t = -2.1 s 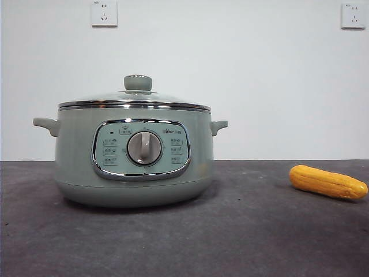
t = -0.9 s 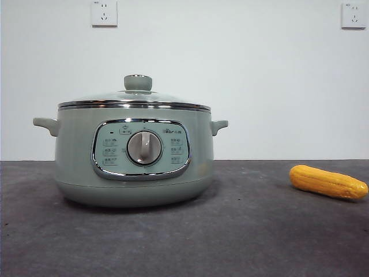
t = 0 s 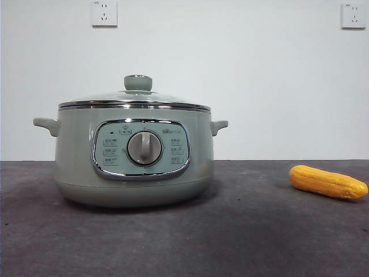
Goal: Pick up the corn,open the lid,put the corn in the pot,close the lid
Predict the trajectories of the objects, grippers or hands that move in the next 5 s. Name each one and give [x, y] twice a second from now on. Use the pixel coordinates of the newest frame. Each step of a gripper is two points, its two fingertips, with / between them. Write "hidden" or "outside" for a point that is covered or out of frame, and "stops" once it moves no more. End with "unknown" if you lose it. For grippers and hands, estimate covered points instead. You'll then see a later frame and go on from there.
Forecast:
yellow corn cob: [327, 182] [327, 182] [327, 182] [327, 182] [327, 179] [328, 162] [353, 67] [365, 42] [365, 35] [302, 40] [168, 51]
glass lid with green knob: [135, 98] [135, 98] [135, 98] [135, 98] [135, 98] [135, 98] [135, 98] [135, 98] [134, 94] [95, 62] [14, 1]
left gripper: outside [19, 36]/[21, 31] [41, 42]/[44, 38] [55, 58]/[58, 54] [64, 62]/[68, 59] [75, 54]/[79, 50] [102, 65]/[139, 50] [121, 83]/[155, 76] [123, 85]/[152, 85] [123, 76]/[149, 77] outside
right gripper: outside outside [339, 95]/[364, 102] [296, 155]/[345, 159] [300, 181]/[343, 181] [315, 167]/[338, 163] [343, 71]/[365, 68] [359, 47]/[368, 44] [358, 40]/[368, 38] [291, 43]/[311, 43] [153, 55]/[179, 58]

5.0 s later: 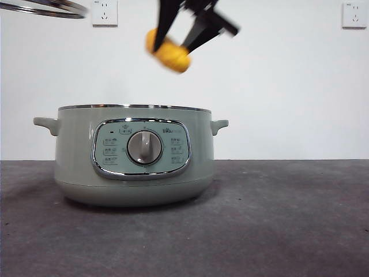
glass lid with green knob: [14, 1] [2, 1] [7, 2] [34, 35] [106, 74] [126, 93] [133, 92] [133, 93] [135, 95] [139, 98] [139, 98]
left gripper: outside outside outside [35, 26]/[63, 30] [100, 59]/[126, 60] [120, 83]/[145, 85] [127, 83]/[153, 85] [127, 84]/[154, 86] [129, 86]/[156, 87] [133, 88]/[159, 89] outside
right gripper: [155, 52]/[180, 54] [128, 134]/[151, 139] [114, 127]/[162, 140] [160, 35]/[202, 52] outside outside outside outside outside outside outside

